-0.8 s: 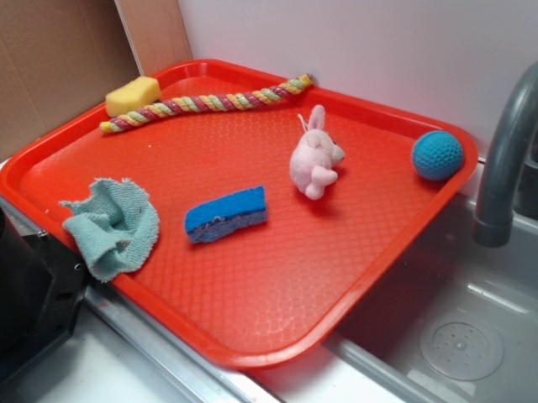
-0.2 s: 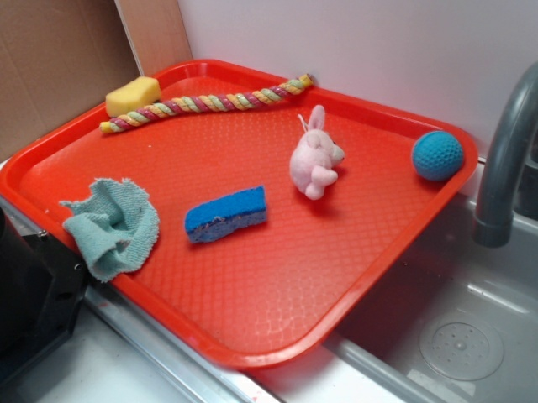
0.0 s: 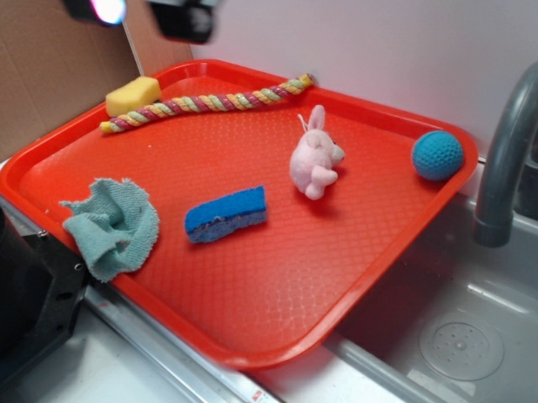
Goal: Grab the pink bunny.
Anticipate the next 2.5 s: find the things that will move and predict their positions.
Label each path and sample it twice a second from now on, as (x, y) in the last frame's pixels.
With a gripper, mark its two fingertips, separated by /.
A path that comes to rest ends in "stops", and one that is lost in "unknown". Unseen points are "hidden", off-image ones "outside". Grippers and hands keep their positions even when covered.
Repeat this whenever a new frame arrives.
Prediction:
pink plush bunny: (315, 157) (315, 157) (316, 154) (316, 152) (282, 106) (247, 60)
robot's right gripper: (133, 33)/(204, 45) (175, 46)/(252, 55) (264, 98)/(339, 107) (299, 168)/(367, 173) (299, 170)/(347, 178) (196, 57)/(237, 72)

